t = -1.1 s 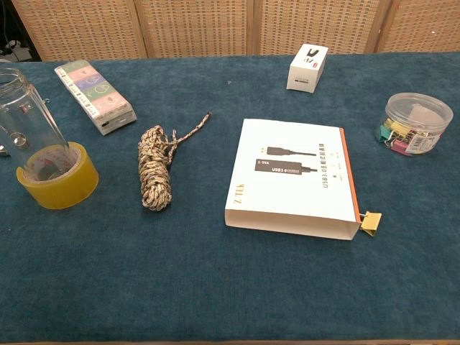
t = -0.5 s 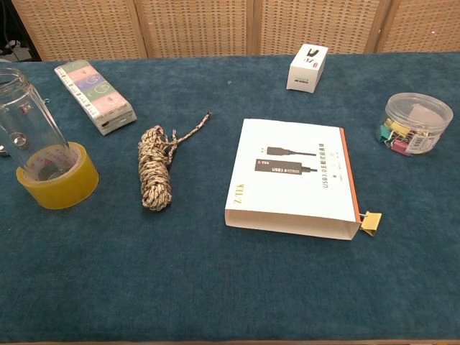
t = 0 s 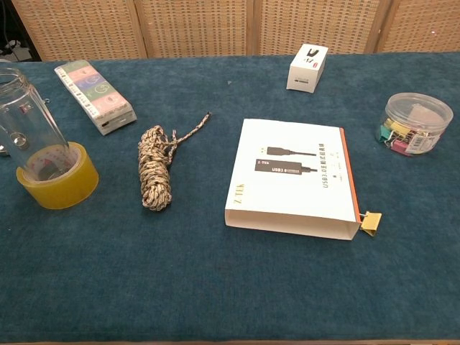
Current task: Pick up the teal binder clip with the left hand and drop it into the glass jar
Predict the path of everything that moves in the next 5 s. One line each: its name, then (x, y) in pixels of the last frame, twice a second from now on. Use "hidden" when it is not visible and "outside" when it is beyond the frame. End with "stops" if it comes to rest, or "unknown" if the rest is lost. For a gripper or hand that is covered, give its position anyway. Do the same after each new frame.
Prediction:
metal tea strainer: (9, 143) (9, 143) (9, 142) (8, 141) (6, 136) (4, 121) hidden hidden (1, 65) (3, 75) (7, 85)

